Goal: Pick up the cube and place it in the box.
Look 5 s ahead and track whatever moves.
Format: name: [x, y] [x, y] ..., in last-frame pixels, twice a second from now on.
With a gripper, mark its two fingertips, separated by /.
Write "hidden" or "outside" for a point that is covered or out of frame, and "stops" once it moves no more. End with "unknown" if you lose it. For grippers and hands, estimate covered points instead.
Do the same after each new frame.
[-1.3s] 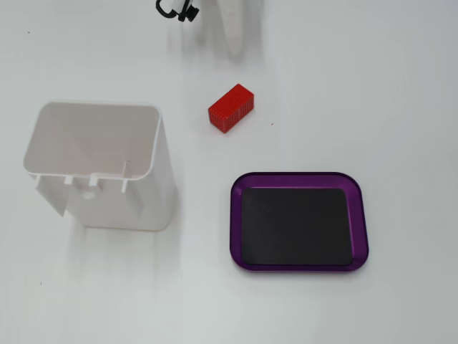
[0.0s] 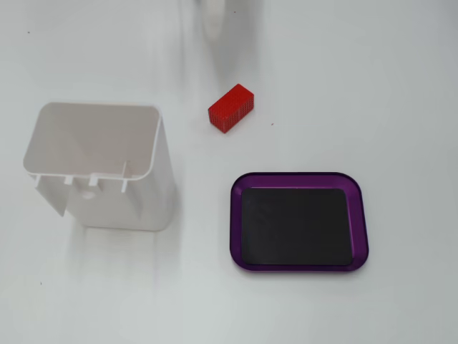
red block: [231, 108] [231, 108] [231, 108] [248, 92] [264, 90] [276, 143] [289, 196] [295, 223] [291, 242] stops
white robot gripper: [213, 40]/[213, 37] [235, 110]/[227, 92] [243, 128]/[227, 101] [253, 112]/[245, 86] [264, 109]/[262, 85] [273, 162]/[271, 136] [282, 215]/[281, 186] [288, 216]/[288, 197] [292, 126]/[292, 116] [287, 65]/[285, 56] [267, 63]/[266, 56]

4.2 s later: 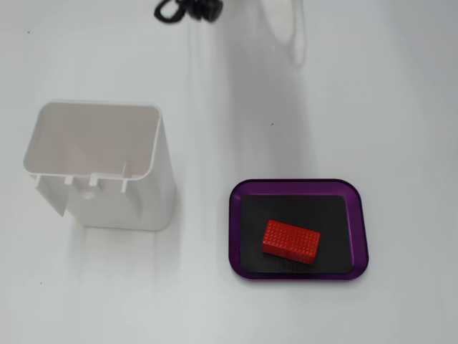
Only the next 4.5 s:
white robot gripper: [298, 66]/[296, 56] [279, 64]/[277, 56] [259, 62]/[259, 56] [240, 60]/[240, 56] [239, 57]/[239, 53] [239, 55]/[239, 51] stops

